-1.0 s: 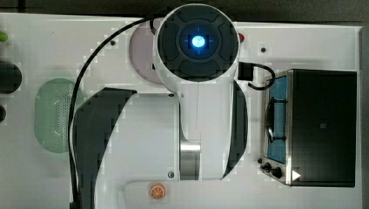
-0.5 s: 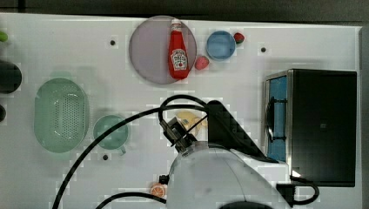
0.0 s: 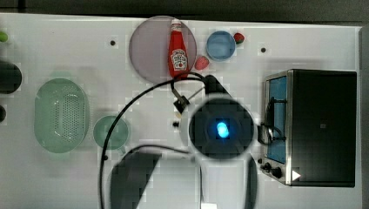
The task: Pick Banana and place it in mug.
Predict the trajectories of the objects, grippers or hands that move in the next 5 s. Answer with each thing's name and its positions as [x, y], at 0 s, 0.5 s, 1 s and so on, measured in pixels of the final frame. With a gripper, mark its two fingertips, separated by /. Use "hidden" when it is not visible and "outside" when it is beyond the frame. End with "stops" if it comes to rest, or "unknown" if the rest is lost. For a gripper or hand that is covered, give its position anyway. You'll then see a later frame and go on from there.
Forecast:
yellow peeled banana: [191, 121] hidden hidden [191, 121] hidden [194, 121] [197, 126] [195, 133] hidden [103, 147] [100, 139]
gripper: [209, 140]/[186, 112] [202, 140]/[181, 121] [201, 130]/[179, 117] [204, 130]/[185, 117] [195, 124]/[183, 117] [201, 124]/[191, 118] [209, 123]/[196, 115] [203, 137]/[187, 127] [154, 143]/[140, 133] [99, 150]/[87, 141] [97, 140]/[89, 131]

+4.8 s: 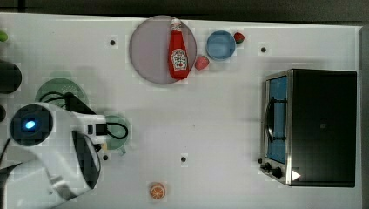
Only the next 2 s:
yellow peeled banana: [92, 141] [112, 136] hidden hidden hidden
gripper: [94, 142]/[83, 132] [111, 138]/[102, 129] [117, 146]/[102, 130] [116, 138]/[99, 117] [124, 135]/[104, 107]

